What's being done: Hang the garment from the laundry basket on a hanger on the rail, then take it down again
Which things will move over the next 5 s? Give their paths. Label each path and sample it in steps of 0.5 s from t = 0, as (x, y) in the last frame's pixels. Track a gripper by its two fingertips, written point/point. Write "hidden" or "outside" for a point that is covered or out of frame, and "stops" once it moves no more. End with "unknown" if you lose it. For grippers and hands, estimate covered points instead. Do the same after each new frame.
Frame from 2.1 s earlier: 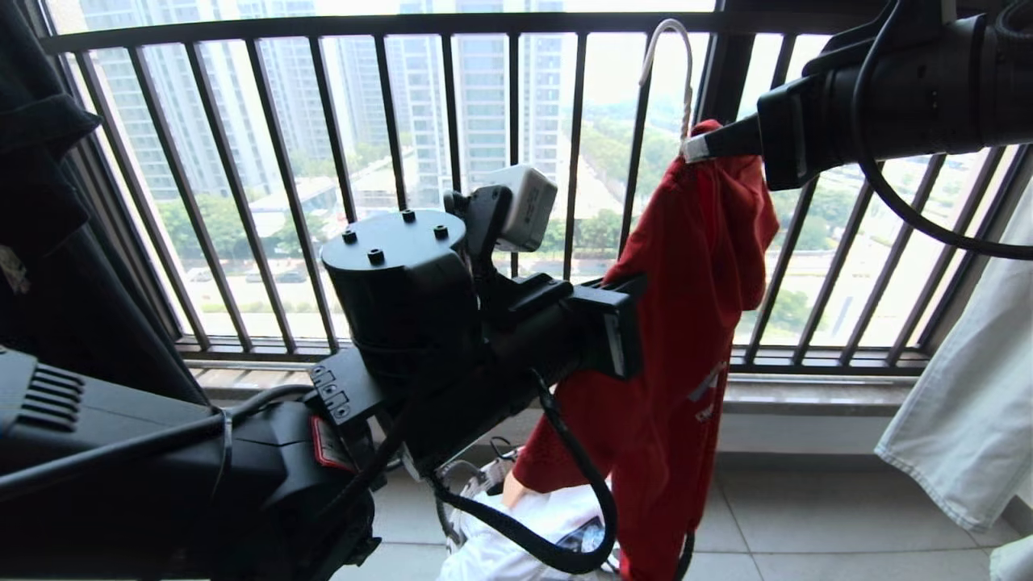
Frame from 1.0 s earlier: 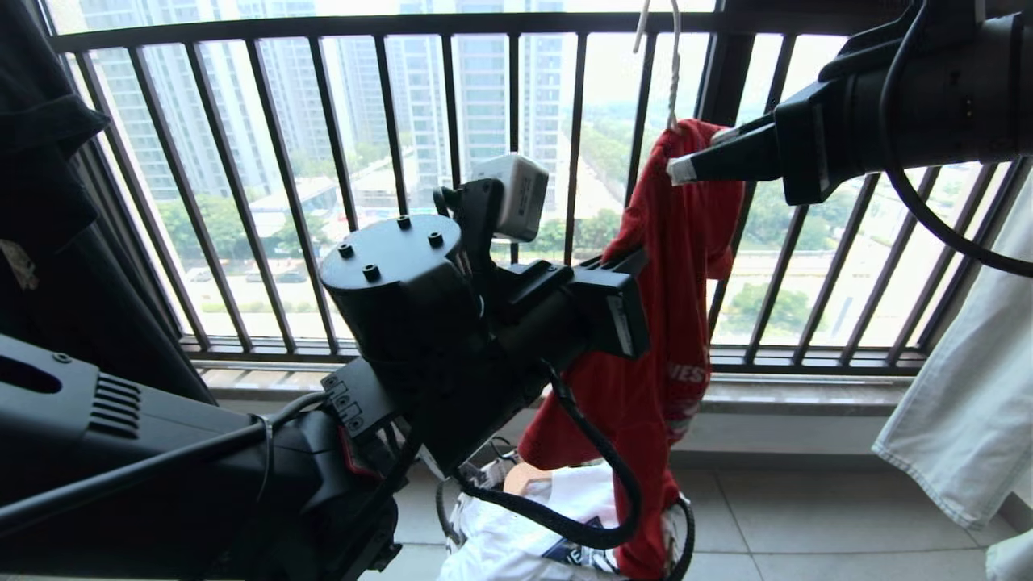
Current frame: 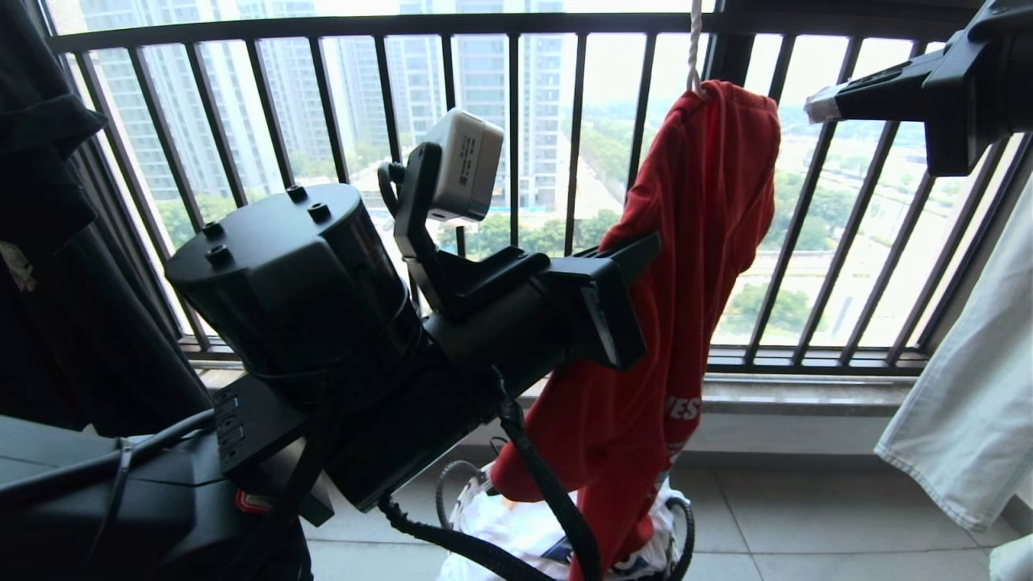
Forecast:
red T-shirt: (654, 334) (676, 357) (698, 383) (720, 410) (744, 433) (767, 448) (771, 453) (755, 464) (724, 466) (710, 469) (710, 459)
white wire hanger: (691, 142) (721, 163) (745, 206) (769, 250) (789, 285) (809, 296) (818, 292) (821, 293) (818, 297) (810, 304) (787, 284)
robot's left gripper: (654, 230)/(664, 230) (675, 264)/(685, 265) (686, 314)/(696, 316) (672, 353)/(680, 357) (671, 408)/(678, 414) (670, 422)/(677, 430) (662, 430)/(669, 440) (657, 411)/(664, 420) (634, 329)/(641, 334) (603, 312)/(608, 315) (555, 273)/(608, 309)
robot's right gripper: (810, 115)/(811, 114) (815, 116)/(837, 83) (849, 204)/(875, 115) (931, 304)/(926, 172) (936, 337)/(915, 190) (906, 405)/(850, 249) (870, 441)/(794, 283) (819, 373)/(799, 333) (798, 361)/(793, 353) (794, 375)/(789, 366) (785, 364)/(781, 356)

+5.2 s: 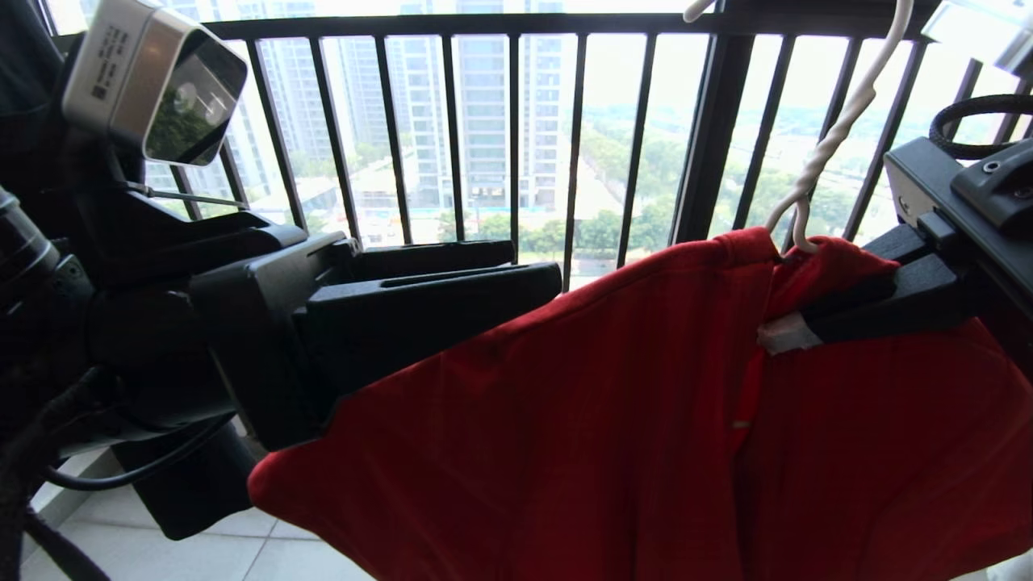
red T-shirt: (710, 452) (756, 425) (801, 397) (851, 383) (892, 397) (905, 401) (911, 396) (912, 395) (915, 401) (919, 409) (923, 416)
white wire hanger: (775, 271) (838, 243) (902, 215) (974, 216) (998, 265) (987, 279) (992, 272) (993, 271) (995, 279) (998, 291) (1001, 303)
robot's left gripper: (512, 239)/(562, 264) (386, 122)/(394, 97) (271, 94)/(271, 92) (206, 213)/(206, 212) (181, 207)/(181, 205) (153, 204)/(153, 202) (158, 203)/(158, 202) (147, 199)/(147, 198) (142, 202)/(142, 201) (132, 199)/(131, 198) (134, 202)/(133, 201)
robot's right gripper: (762, 333)/(759, 326) (738, 277)/(737, 271) (807, 218)/(809, 215) (981, 246)/(984, 244) outside outside outside outside outside outside outside

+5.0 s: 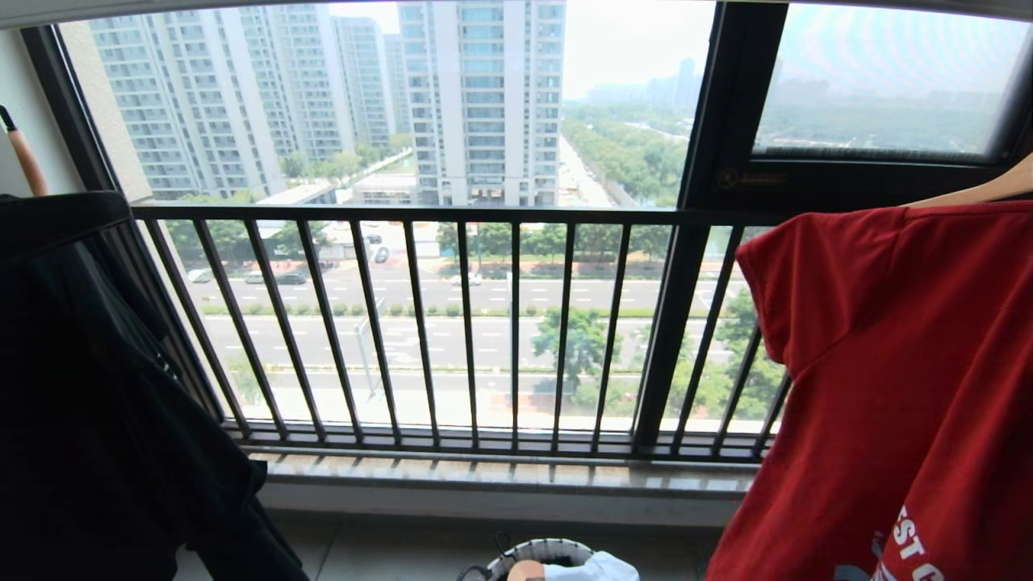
red T-shirt: (923, 416) (901, 387) (880, 358) (864, 331) (868, 331) (856, 347) (852, 352) (831, 347) (831, 355) (813, 335) (802, 321)
white wire hanger: (1001, 303) (989, 244) (976, 186) (944, 149) (947, 150) (921, 165) (907, 171) (904, 174) (904, 174) (881, 168) (867, 165)
robot's left gripper: (134, 202)/(133, 201) (149, 211)/(149, 210) (166, 219)/(166, 218) (178, 224)/(178, 223) (182, 226)/(182, 225) (178, 223)/(178, 222) (172, 219)/(172, 218) (169, 218)/(169, 217) (171, 221)/(171, 219) (189, 240)/(189, 240) (196, 262)/(195, 262)
robot's right gripper: outside outside (997, 203)/(1002, 201) (950, 175)/(955, 172) (954, 174)/(960, 172) (928, 188)/(932, 186) (913, 202)/(917, 200) (903, 219)/(938, 199) (943, 229)/(1024, 183) outside outside

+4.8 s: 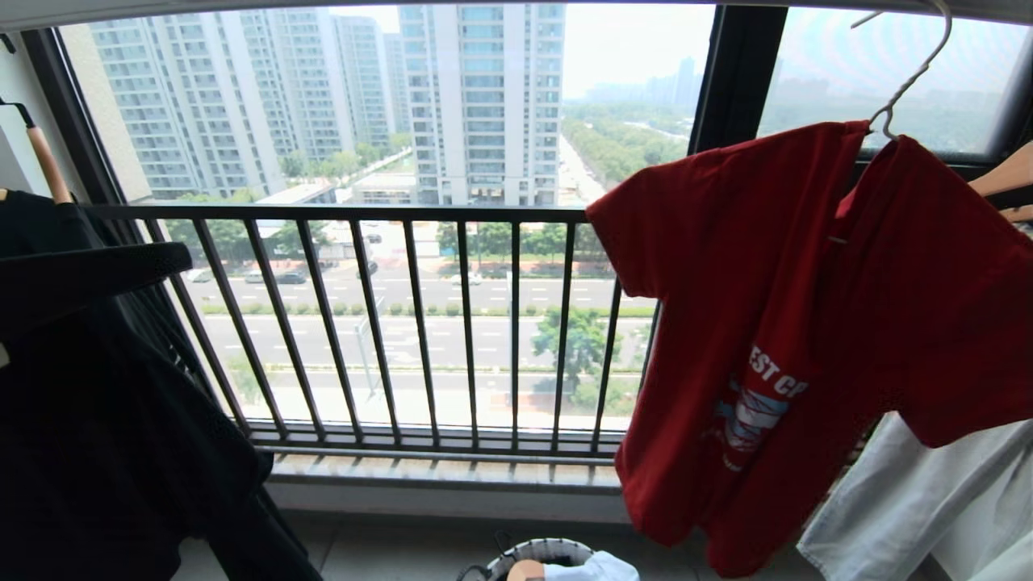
red T-shirt: (802, 323) (813, 333) (831, 352) (825, 345) (822, 342) (821, 342) (812, 334) (823, 344) (831, 354) (831, 360) (833, 365)
white wire hanger: (867, 165) (881, 168) (904, 174) (900, 174) (893, 173) (884, 172) (871, 167) (885, 171) (899, 176) stops
robot's right gripper: outside outside outside outside outside outside outside (1026, 426)/outside outside outside outside

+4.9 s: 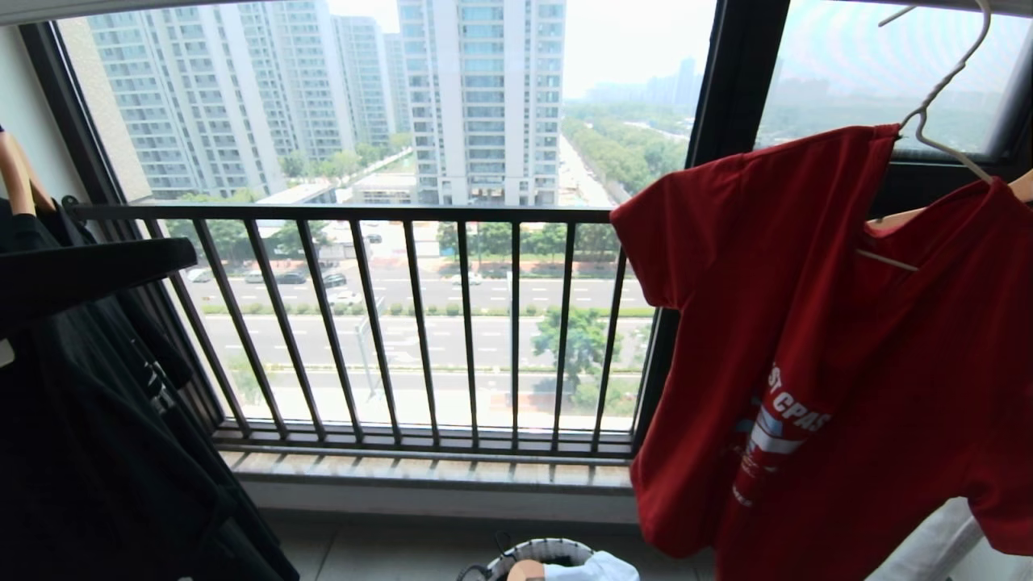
robot's left gripper: (198, 245)/(198, 245) (194, 243)/(193, 243) (188, 240)/(187, 239) (184, 239)/(183, 239) (174, 236)/(173, 235) (162, 225)/(161, 224) (203, 239)/(203, 238) (232, 244)/(232, 243) (249, 249)/(250, 248) (258, 251)/(258, 251) (294, 278)/(295, 278)
robot's right gripper: outside outside outside outside outside outside outside outside (992, 193)/(1028, 162) (920, 190)/(969, 158) (903, 197)/(930, 180)

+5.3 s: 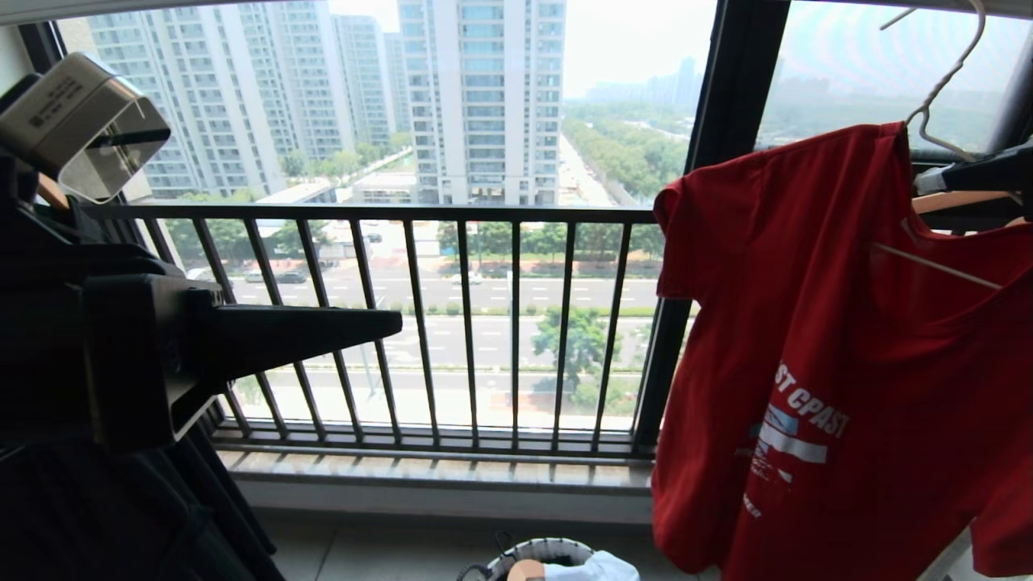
red T-shirt: (852, 371) (823, 375) (794, 378) (786, 379) (786, 380) (786, 383) (786, 384) (790, 365) (781, 352) (779, 357) (791, 381)
white wire hanger: (904, 173) (878, 176) (853, 179) (835, 184) stops
robot's left gripper: (397, 314)/(399, 315) (582, 270)/(585, 270) (682, 250)/(686, 250) (725, 250)/(797, 252) (726, 234)/(843, 249) (712, 212)/(838, 227) (748, 217)/(765, 220) (716, 153)/(721, 153) (693, 98)/(698, 98) (685, 139)/(689, 139) (665, 157)/(708, 156)
robot's right gripper: (916, 187)/(919, 186) (884, 195)/(886, 193) (850, 203)/(852, 201) (838, 198)/(840, 196) stops

